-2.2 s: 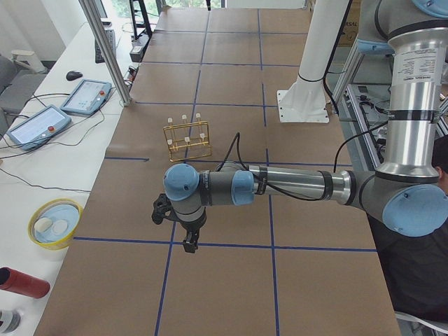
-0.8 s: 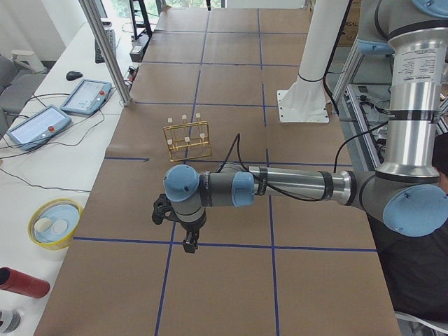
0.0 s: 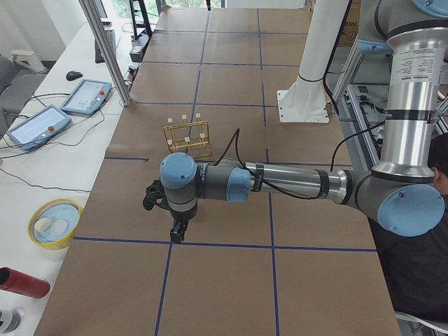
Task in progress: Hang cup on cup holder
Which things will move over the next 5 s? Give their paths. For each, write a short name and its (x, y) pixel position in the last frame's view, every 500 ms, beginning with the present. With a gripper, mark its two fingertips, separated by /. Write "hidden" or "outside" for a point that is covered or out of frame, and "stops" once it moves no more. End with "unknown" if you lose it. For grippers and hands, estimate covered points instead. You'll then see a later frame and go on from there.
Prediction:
robot's left gripper: (181, 238)/(191, 214) (172, 228)/(180, 204) (168, 207)/(174, 184) (159, 181)/(166, 162) (170, 177)/(175, 158) (184, 180)/(186, 161) (188, 191)/(189, 171) (191, 197)/(192, 178) (192, 194)/(194, 176) (192, 197)/(194, 180) (194, 200)/(197, 184)

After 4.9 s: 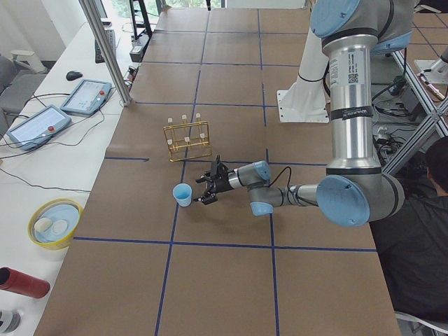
light blue cup: (183, 195) (183, 195) (181, 195) (180, 195) (179, 195) (178, 195) (177, 194) (176, 186) (174, 179) (177, 167) (182, 150)
robot's left gripper: (194, 199)/(196, 183) (192, 203)/(194, 186) (183, 203)/(185, 186) (176, 206)/(178, 189) (175, 208)/(177, 192) (176, 209)/(177, 194) (176, 209)/(178, 194) (176, 207)/(177, 195) (172, 196)/(174, 183) (175, 177)/(177, 165) (178, 164)/(182, 152)

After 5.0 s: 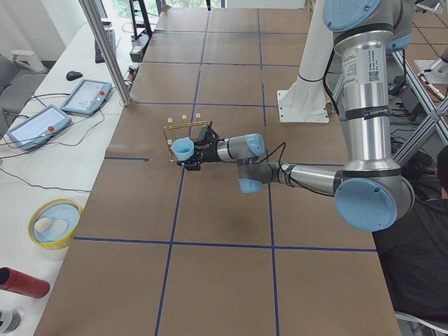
light blue cup: (183, 149) (181, 146) (180, 142) (182, 139) (188, 134) (194, 130) (199, 128) (200, 130) stops
robot's left gripper: (178, 164)/(182, 152) (176, 156)/(184, 151) (171, 147)/(179, 150) (167, 142)/(173, 152) (174, 130)/(177, 146) (184, 121)/(186, 138) (190, 120)/(191, 136) (192, 121)/(193, 136) (194, 123)/(194, 138) stops

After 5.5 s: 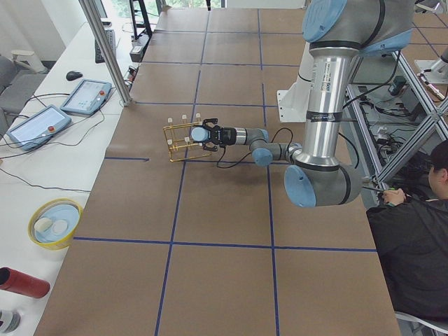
robot's left gripper: (193, 127)/(192, 142) (192, 127)/(192, 141) (192, 127)/(192, 141) (192, 127)/(192, 141) (194, 124)/(193, 144) (194, 122)/(194, 142) (198, 125)/(197, 147) (202, 127)/(199, 148) (203, 130)/(201, 145) (204, 134)/(204, 140) (200, 127)/(200, 136)

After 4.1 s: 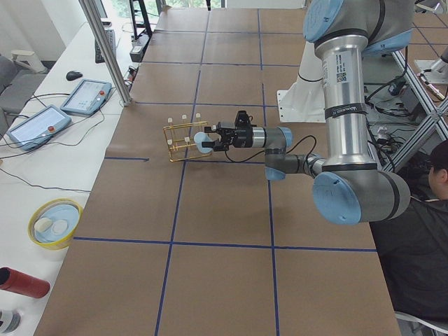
robot's left gripper: (203, 130)/(201, 144) (204, 134)/(204, 139) (199, 126)/(200, 135) (189, 125)/(198, 129) (188, 149)/(203, 145) (193, 179)/(206, 165) (206, 212)/(211, 192) (213, 234)/(215, 211) (203, 256)/(208, 232) (197, 261)/(201, 236) (187, 255)/(191, 230)

